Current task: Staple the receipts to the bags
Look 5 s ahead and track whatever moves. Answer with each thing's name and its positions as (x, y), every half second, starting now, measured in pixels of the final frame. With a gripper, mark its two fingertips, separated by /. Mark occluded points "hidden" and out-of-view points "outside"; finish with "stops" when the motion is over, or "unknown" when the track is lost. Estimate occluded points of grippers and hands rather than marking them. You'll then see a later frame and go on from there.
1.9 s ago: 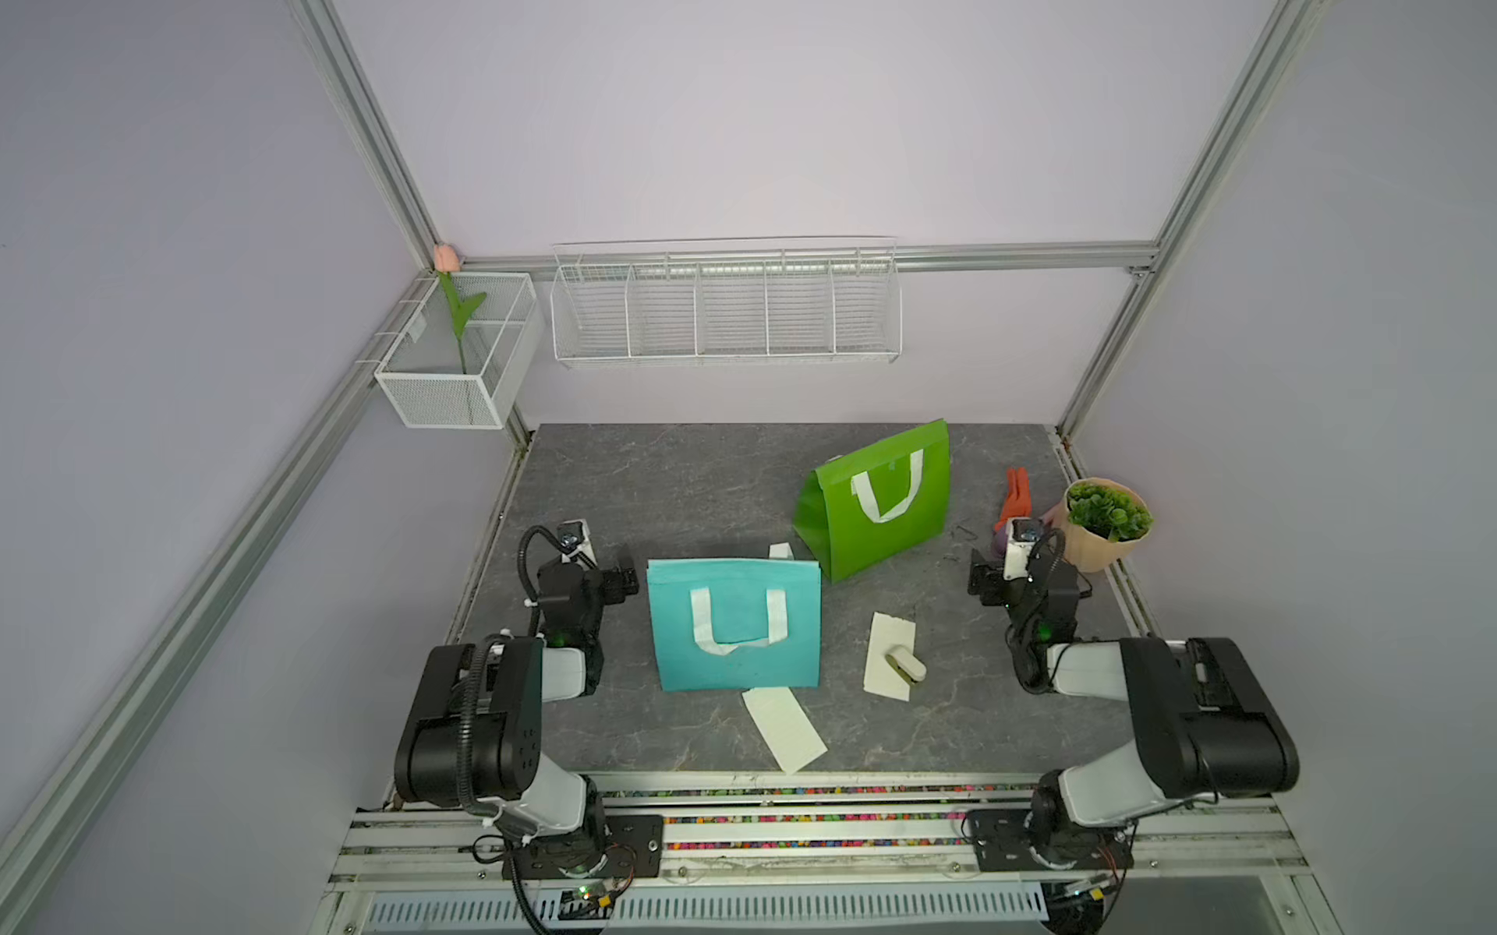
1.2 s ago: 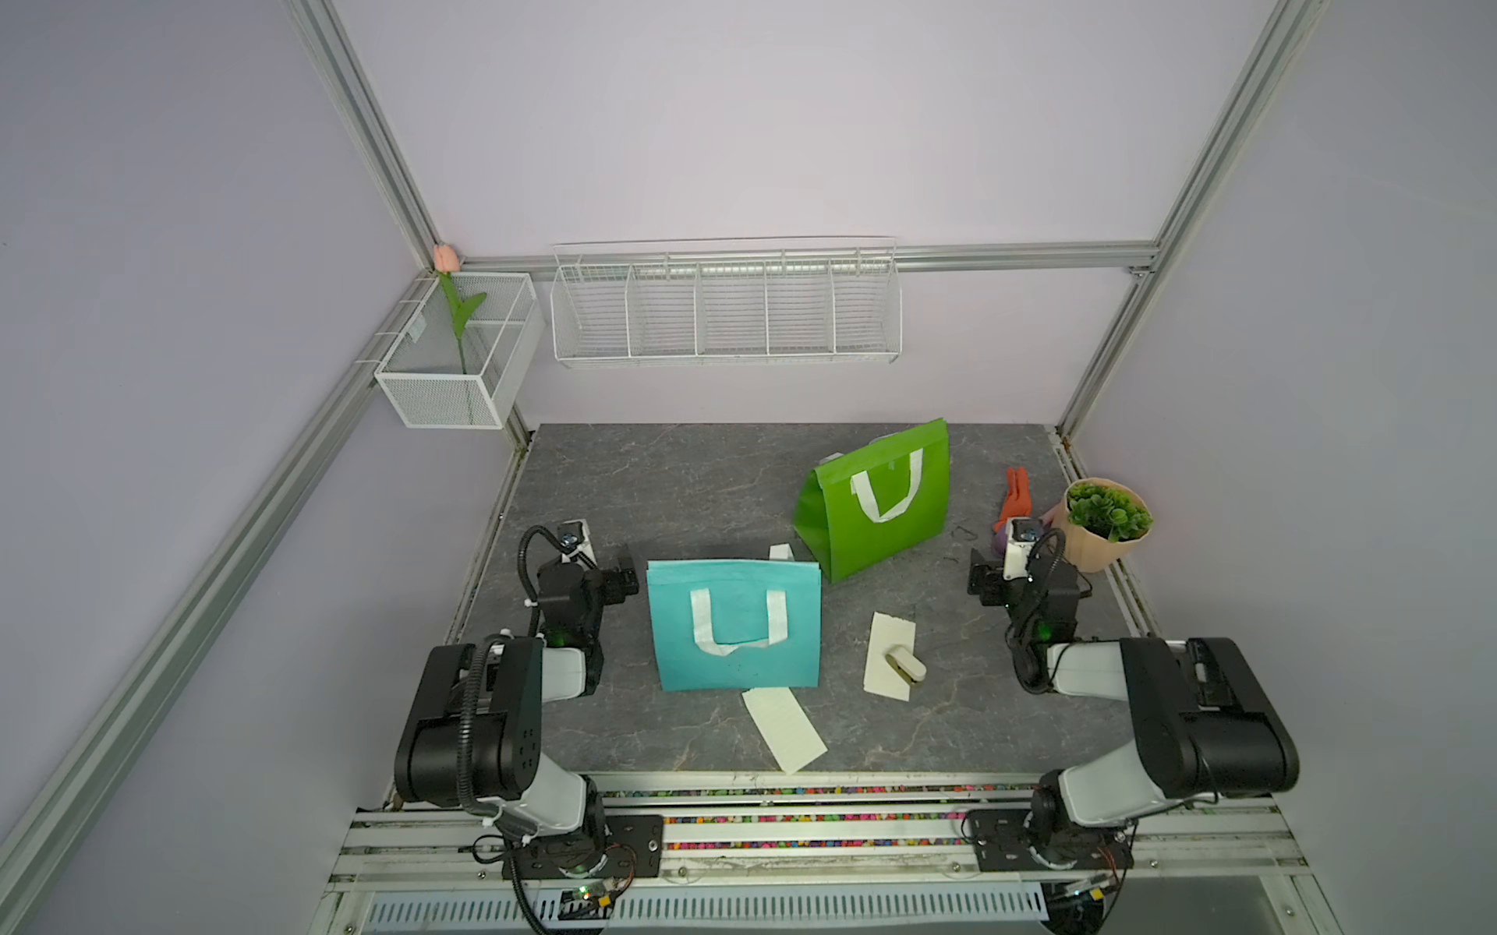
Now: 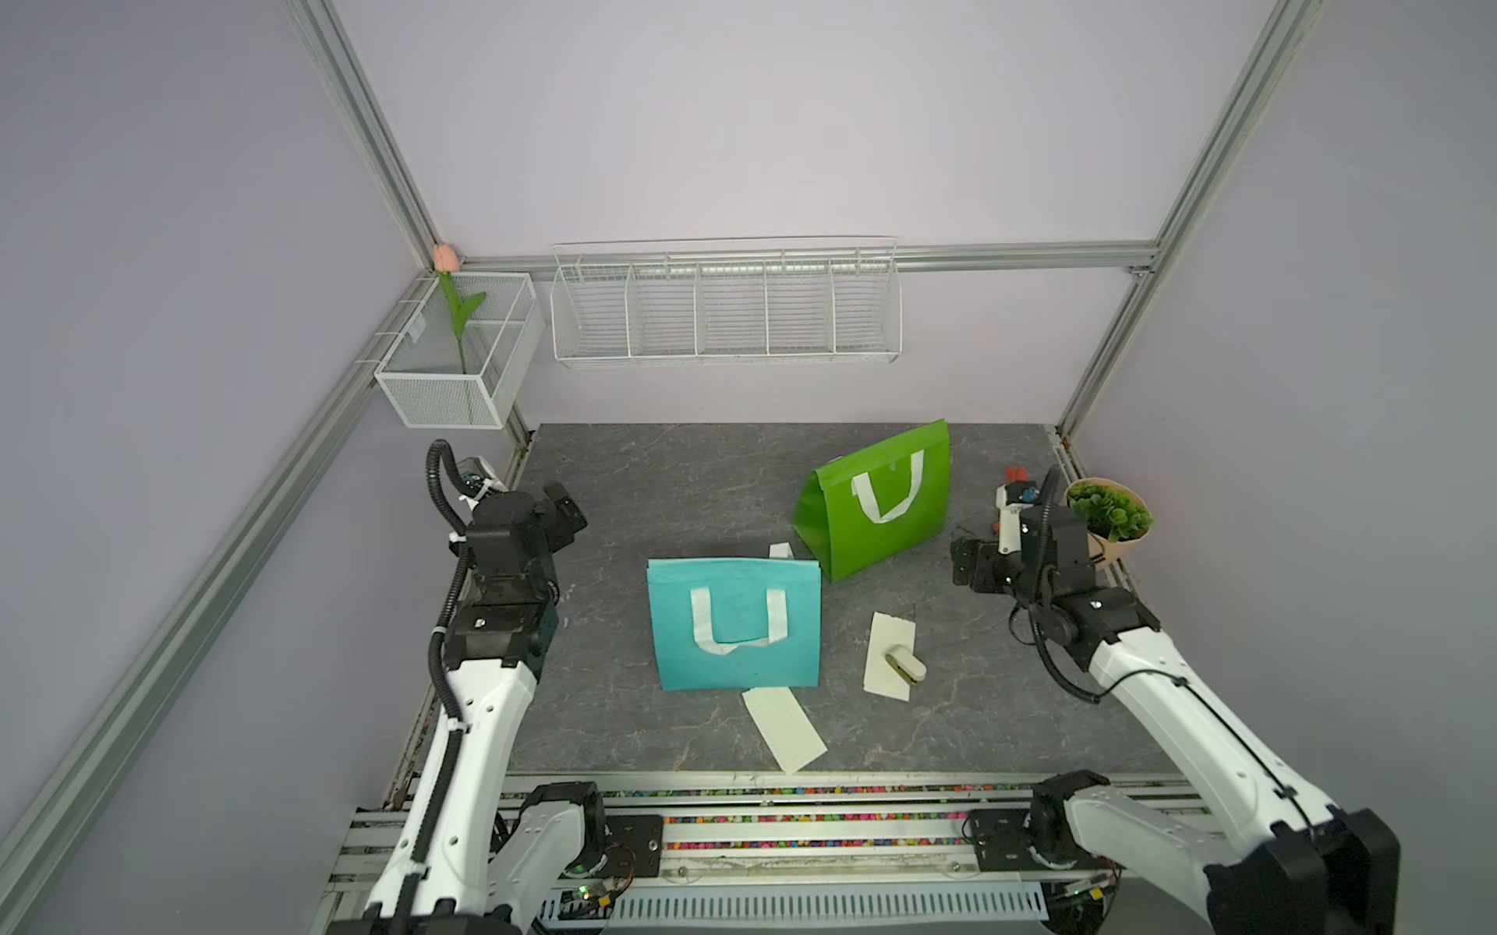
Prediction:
teal bag: (734, 622) (734, 622) (732, 622) (692, 603) (676, 595) stops
left gripper: (568, 491)/(552, 484) (622, 587)/(608, 573) (660, 626)/(653, 610) (685, 645)/(663, 623) (724, 680)/(707, 660) (747, 696)/(739, 676) (751, 694)/(747, 675) (752, 698)/(749, 680) (753, 702)/(750, 685) (757, 699)/(755, 687) (760, 682)/(757, 674)
right gripper: (954, 545)/(975, 540) (877, 647)/(894, 629) (798, 676)/(812, 657) (778, 659)/(792, 637) (786, 689)/(800, 667) (792, 712)/(806, 690) (784, 706)/(799, 685) (779, 701)/(796, 681) (775, 695)/(792, 678) (776, 692)/(791, 676) (791, 686)/(804, 666)

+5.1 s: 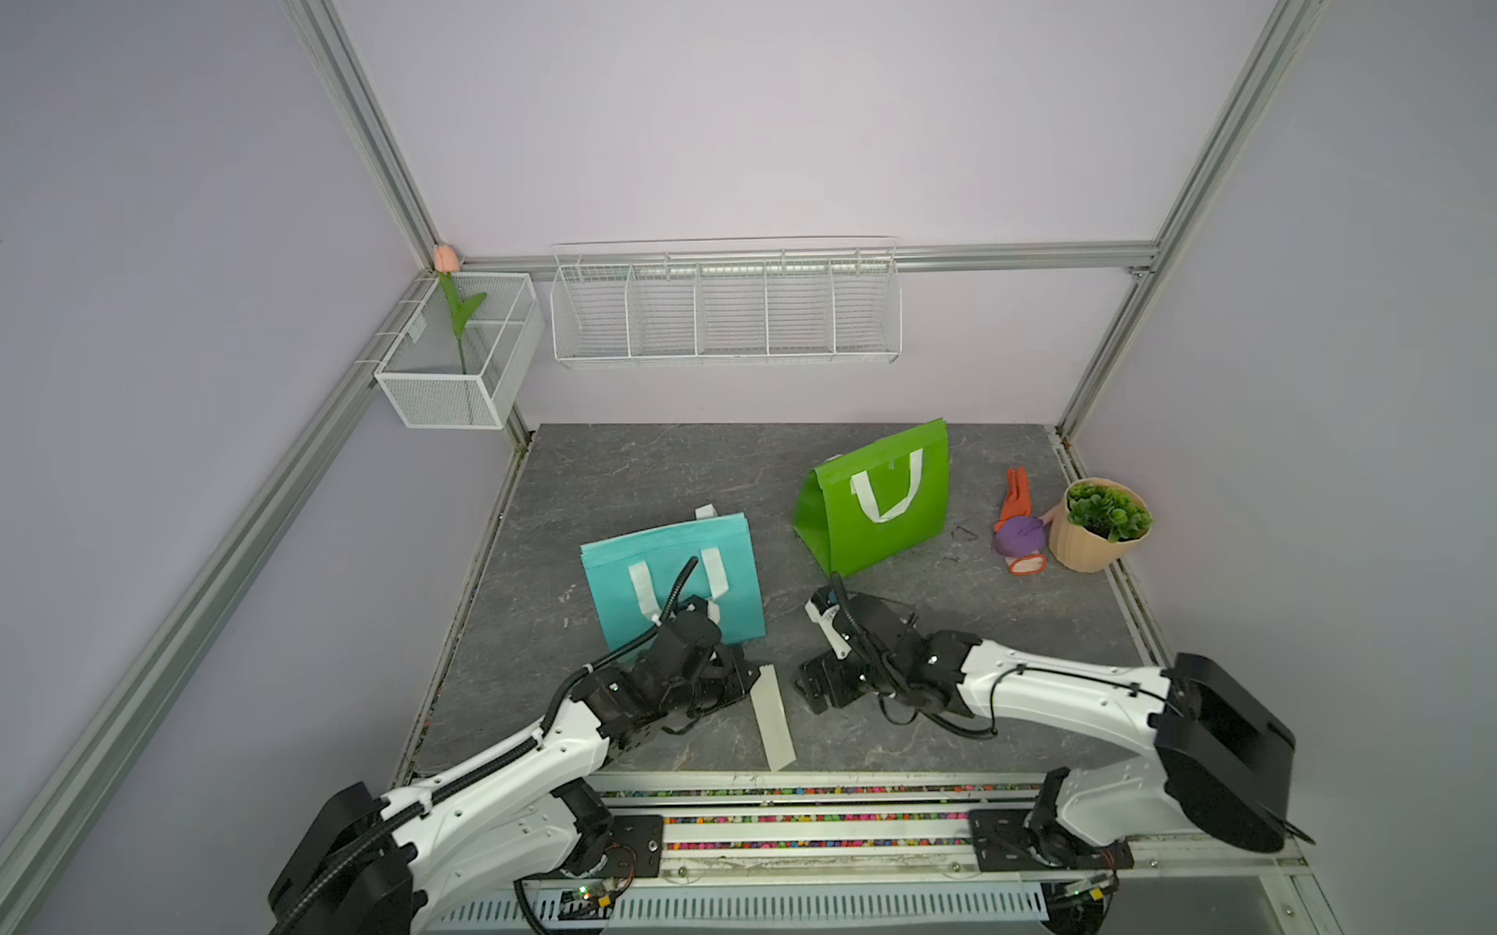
white paper receipt: (772, 718) (744, 667) (717, 616) (707, 583) (708, 575) (704, 568) (690, 568) stops
left gripper: (760, 678)/(758, 671) (734, 626)/(732, 619) (707, 574)/(707, 567) (696, 543)/(694, 538) (697, 536)/(694, 531) (695, 538)/(690, 521) (655, 538)/(662, 503) (648, 540)/(655, 507) (657, 544)/(659, 514) (666, 547)/(664, 520) (668, 551)/(667, 527)
right gripper: (795, 685)/(807, 664) (769, 639)/(780, 614) (742, 594)/(754, 564) (722, 547)/(732, 522) (716, 534)/(724, 518) (711, 528)/(713, 521) (695, 531)/(697, 524) (690, 533)/(692, 526) stops

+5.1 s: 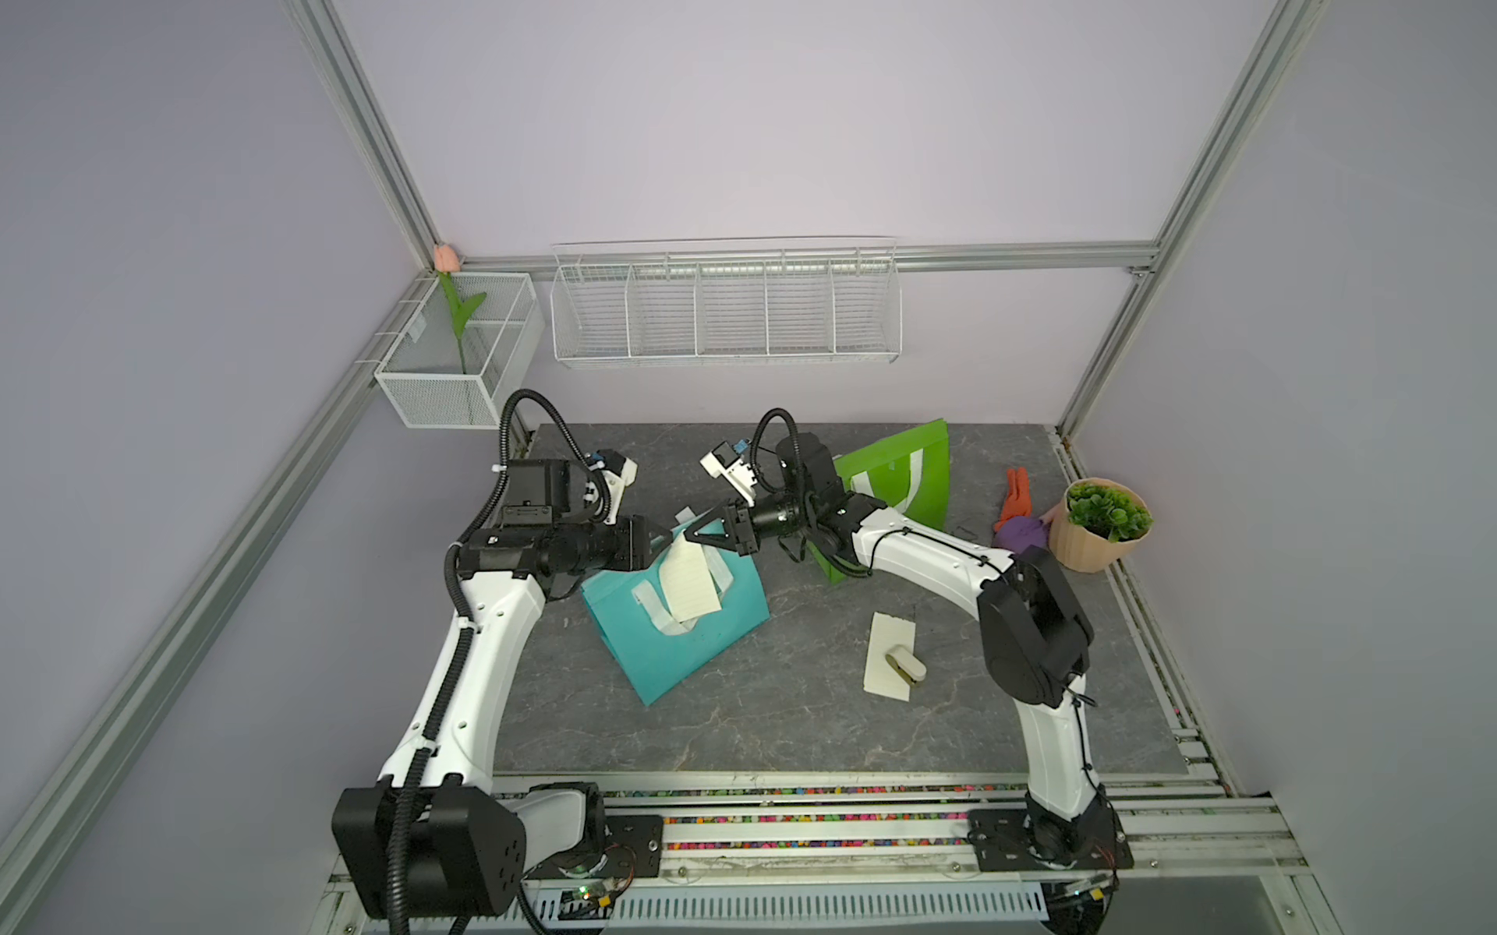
teal bag: (676, 608) (674, 608) (676, 608) (678, 608) (680, 607) (683, 605) (694, 608) (714, 612) (733, 616) stops
white paper receipt: (688, 577) (685, 577) (688, 575) (686, 580) (688, 581) (690, 578) (701, 578) (718, 580) (736, 582) stops
left gripper: (667, 552)/(667, 528) (662, 552)/(662, 528) (671, 549)/(667, 535) (666, 549)/(663, 539) (671, 549)/(668, 543) (672, 549)/(670, 545) (683, 552)/(681, 547) (702, 556)/(700, 550) (721, 560)/(719, 553) stops
right gripper: (685, 538)/(688, 531) (683, 535)/(685, 528) (683, 535)/(685, 528) (680, 540)/(682, 532) (679, 544)/(684, 535) (679, 541)/(688, 525) (712, 557)/(726, 535) (769, 585)/(785, 563) (826, 614)/(844, 591) (860, 641)/(882, 621) (889, 669)/(915, 652)

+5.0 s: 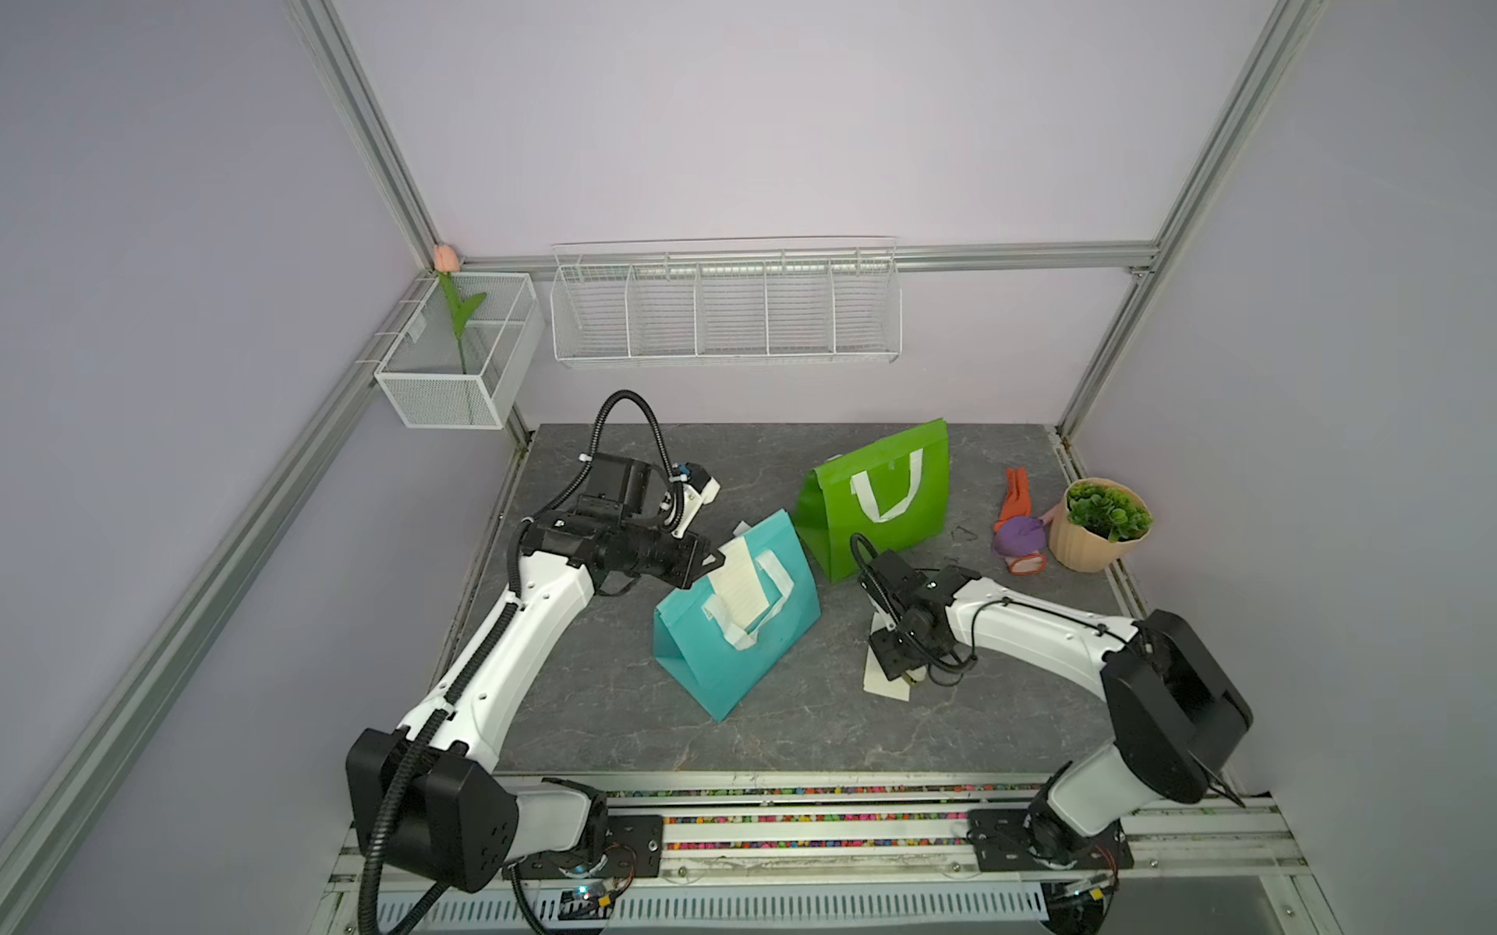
small cream stapler: (905, 664) hidden hidden hidden (747, 513) (742, 520) (743, 525) (738, 543) (744, 546) (755, 542) (763, 533)
right gripper: (889, 669)/(915, 652) (890, 639)/(911, 625) (874, 604)/(891, 593) (790, 551)/(806, 541) (737, 521)/(754, 512) (733, 527)/(751, 518) (734, 530)/(753, 523) (729, 562)/(753, 544) (762, 564)/(783, 530) (790, 555)/(805, 507) (760, 552)/(770, 507)

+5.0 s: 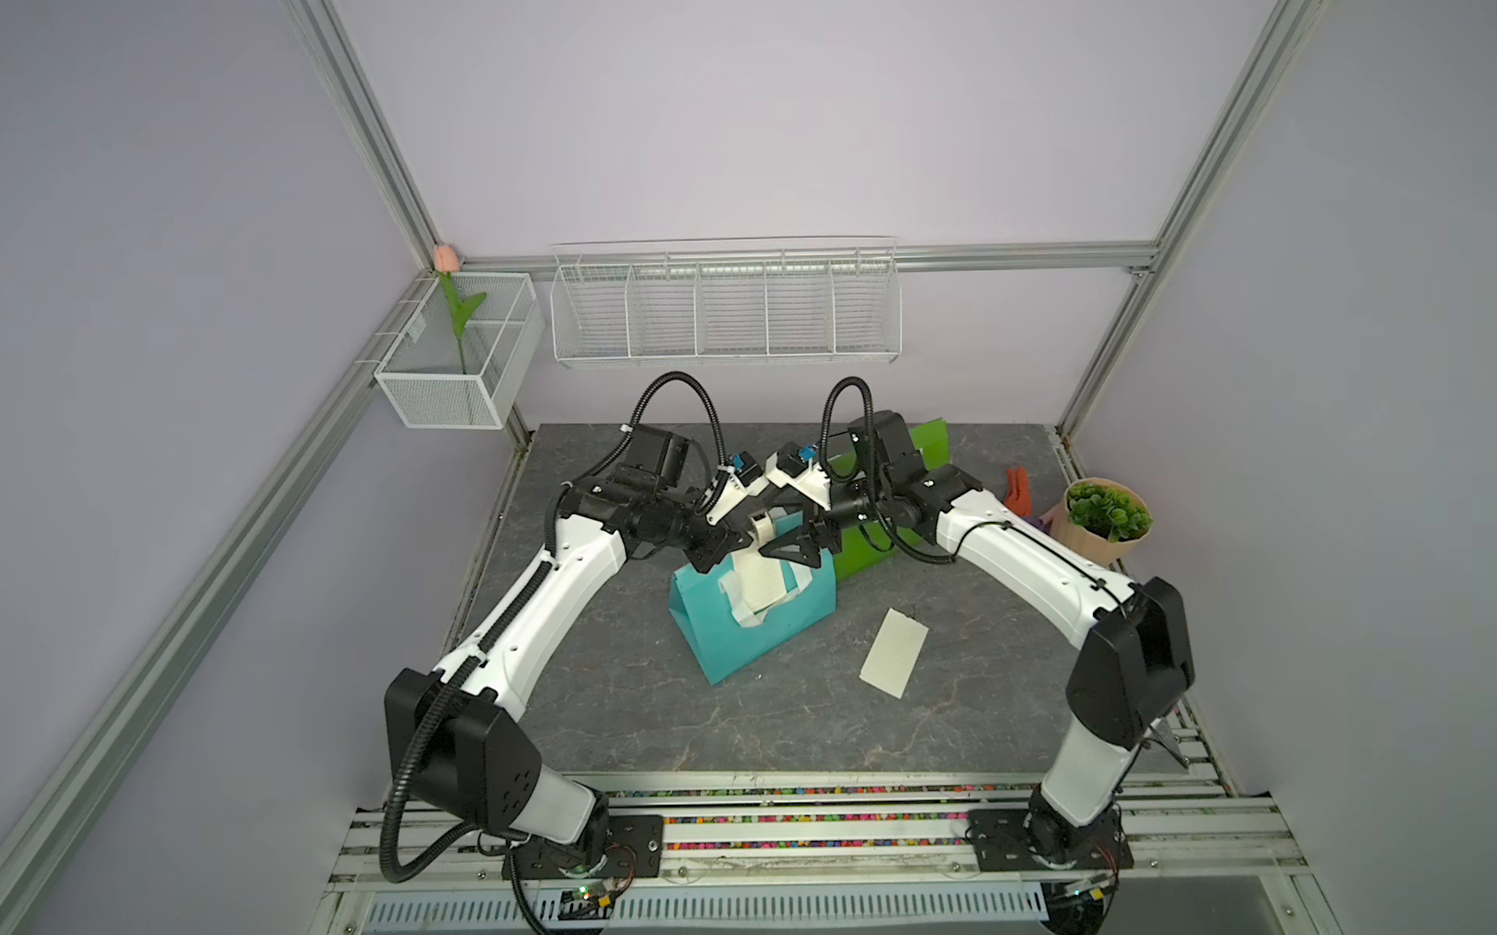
teal bag: (753, 598) (753, 598) (741, 598) (726, 590) (735, 590) (719, 585) (714, 581) (709, 577) (702, 577) (734, 580) (744, 583)
white paper receipt: (758, 573) (756, 568) (744, 568) (737, 566) (748, 568) (742, 566) (736, 562) (730, 559) (734, 554) (754, 560) (760, 557)
right gripper: (760, 552)/(770, 507) (751, 540)/(760, 500) (746, 538)/(756, 500) (744, 550)/(756, 503) (743, 563)/(760, 517) (739, 569)/(758, 528) (739, 561)/(756, 527) (739, 554)/(753, 526) (741, 573)/(758, 533) (756, 549)/(784, 532) (766, 521)/(790, 511)

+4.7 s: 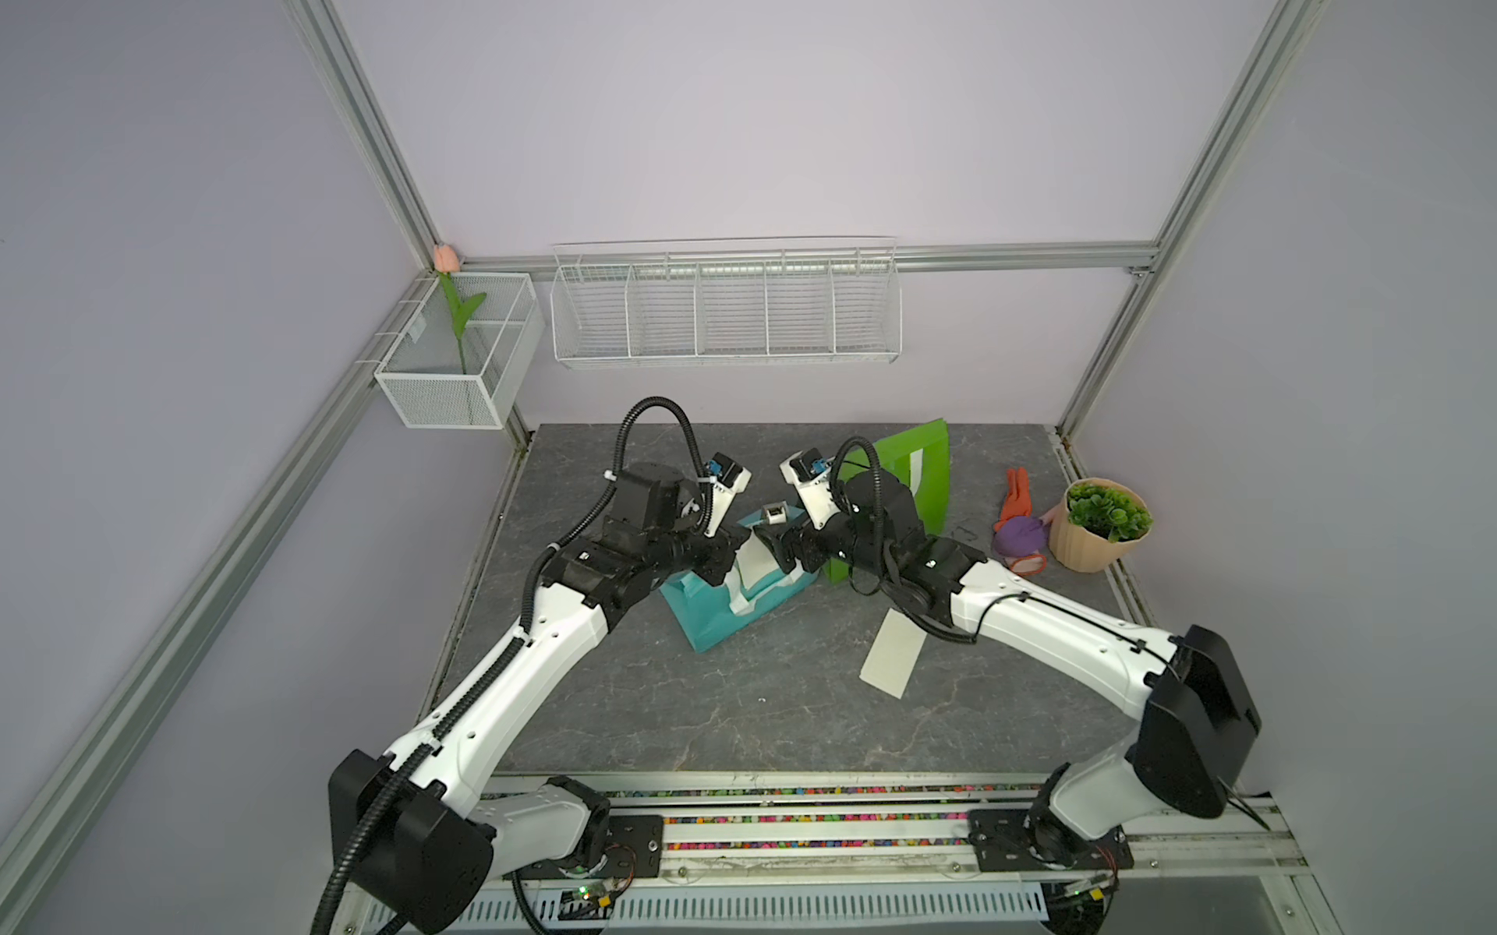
white paper receipt: (756, 559) (763, 556) (758, 558) (756, 559) (757, 559) (727, 542) (712, 535) stops
small cream stapler: (777, 521) (781, 507) (780, 507) (779, 511) (781, 504) (830, 476) hidden hidden (975, 638) stops
left gripper: (748, 538)/(746, 531) (748, 538)/(746, 531) (746, 538)/(743, 531) (744, 538)/(741, 531) (742, 538)/(740, 531) (713, 517)/(710, 511) (699, 514)/(697, 496) (753, 505)/(756, 481) (826, 470)/(833, 446) (837, 491)/(846, 470) (842, 469)/(849, 446)
right gripper: (760, 531)/(788, 519) (770, 514)/(791, 505) (764, 508)/(789, 502) (764, 514)/(788, 505) (770, 510)/(790, 501) (821, 481)/(841, 473) (916, 530)/(937, 523) (960, 598)/(982, 594) (964, 629)/(987, 629) (960, 623)/(991, 623) (944, 596)/(960, 575)

